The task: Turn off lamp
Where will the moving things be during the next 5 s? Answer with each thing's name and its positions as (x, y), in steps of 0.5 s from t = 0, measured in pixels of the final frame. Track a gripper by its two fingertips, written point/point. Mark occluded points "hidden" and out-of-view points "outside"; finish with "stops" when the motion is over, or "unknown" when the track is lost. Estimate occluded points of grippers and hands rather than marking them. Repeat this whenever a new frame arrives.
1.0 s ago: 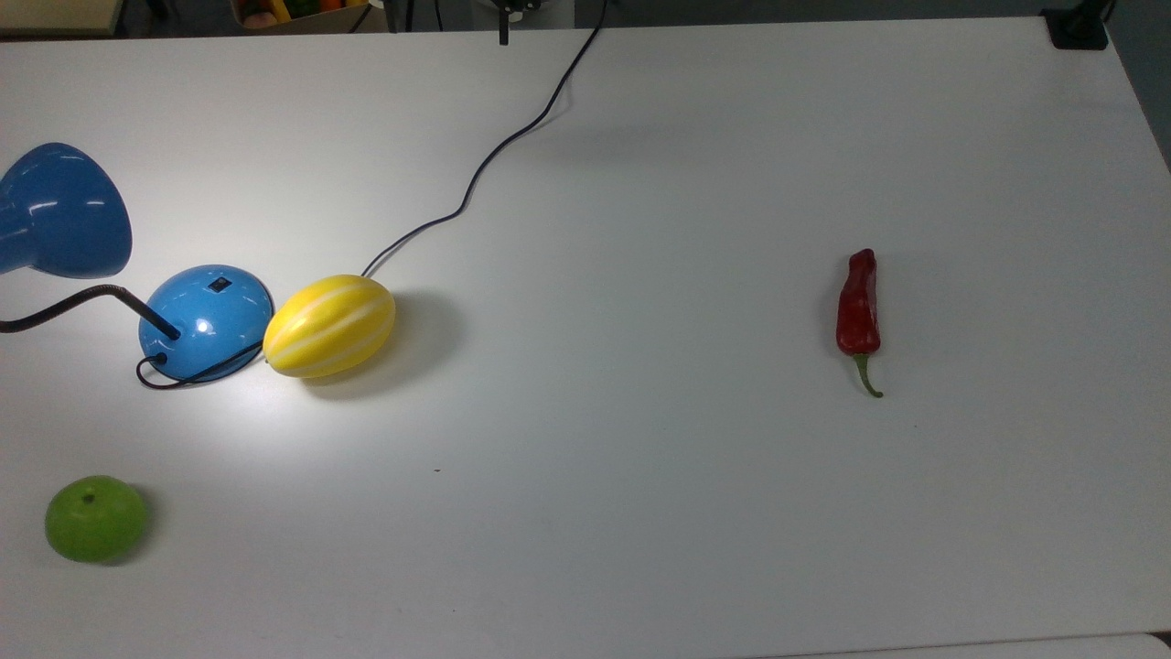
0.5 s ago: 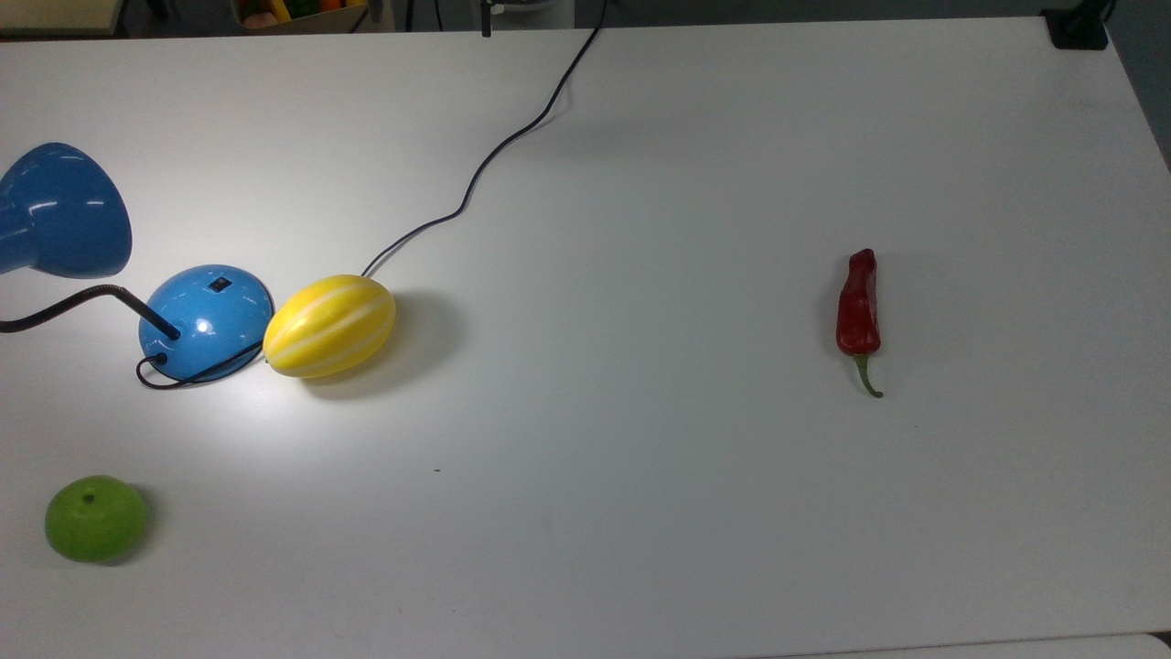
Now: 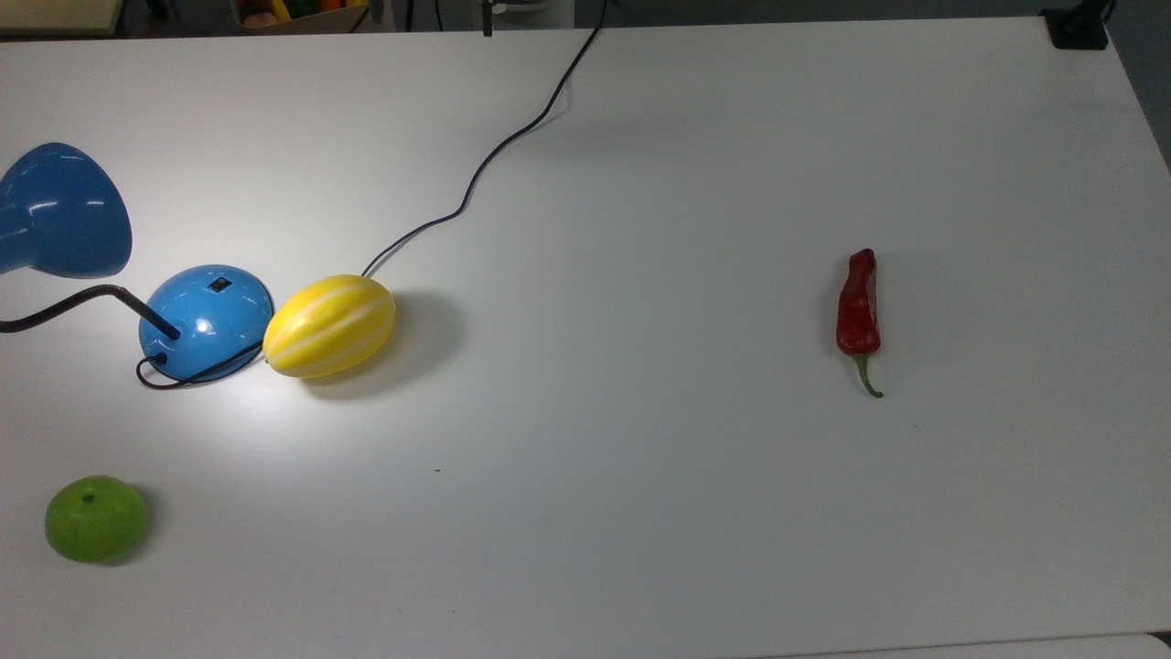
gripper: (380, 16)/(481, 26) (397, 24)/(470, 31) (434, 33)/(435, 33) (432, 33)/(434, 34) (416, 62)/(416, 62) (386, 100)/(387, 100) (346, 145)/(347, 146) (303, 200)/(303, 200) (268, 234)/(268, 234) (233, 255)/(233, 255) (227, 275)/(227, 276)

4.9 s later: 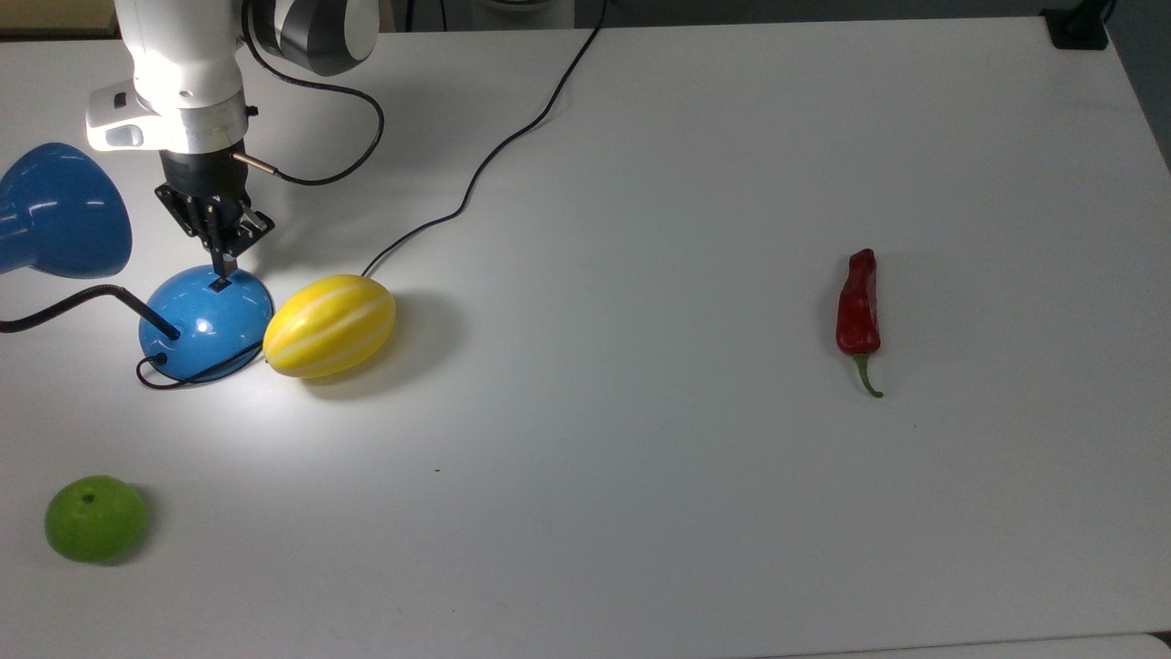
gripper: (227, 273)/(228, 274) (231, 281)/(232, 282) (231, 282)/(231, 282) (232, 282)/(233, 282) (232, 282)/(233, 282) (257, 273)/(257, 274) (333, 233)/(334, 233) (430, 152)/(430, 152) (459, 94)/(460, 94) (470, 36)/(471, 36) (424, 27)/(478, 28)

